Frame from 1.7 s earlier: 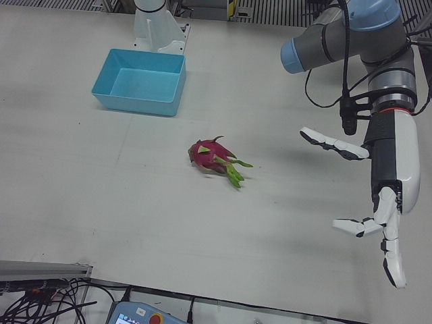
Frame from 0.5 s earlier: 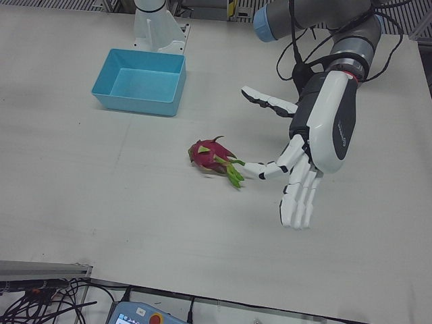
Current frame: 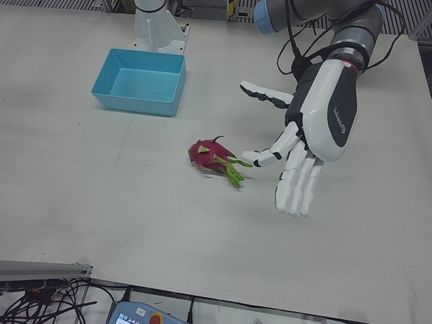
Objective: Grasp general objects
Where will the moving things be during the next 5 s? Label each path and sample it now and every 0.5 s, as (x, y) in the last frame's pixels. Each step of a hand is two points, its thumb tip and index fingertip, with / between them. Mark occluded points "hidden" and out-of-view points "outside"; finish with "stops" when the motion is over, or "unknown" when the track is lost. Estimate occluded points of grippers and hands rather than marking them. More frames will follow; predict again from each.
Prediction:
five-fingered robot hand: (242, 84)/(243, 156) (212, 80)/(201, 132) (183, 76)/(160, 109) (167, 83)/(135, 106) (175, 112)/(142, 139) (185, 129)/(153, 157) (192, 135)/(162, 163) (195, 135)/(167, 162) (199, 136)/(173, 162) (203, 137)/(179, 162) (208, 139)/(186, 164)

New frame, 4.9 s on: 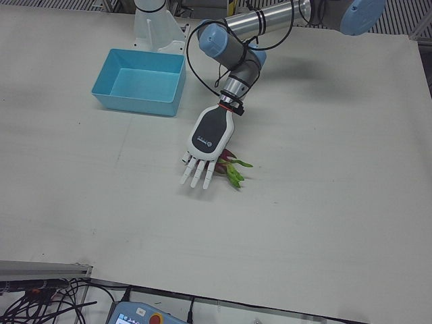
pink dragon fruit with green leaves: (217, 159) (217, 159) (218, 158) (219, 157) (218, 155) (203, 145) (184, 133) (154, 117) (128, 91) (103, 56) (100, 41)
five-fingered robot hand: (208, 139)/(185, 164) (211, 140)/(189, 166) (213, 141)/(193, 167) (213, 142)/(196, 168) (211, 141)/(196, 166) (195, 129)/(179, 155) (175, 114)/(157, 142) (145, 91)/(121, 123) (118, 61)/(92, 96) (95, 24)/(69, 62) (95, 13)/(68, 45)

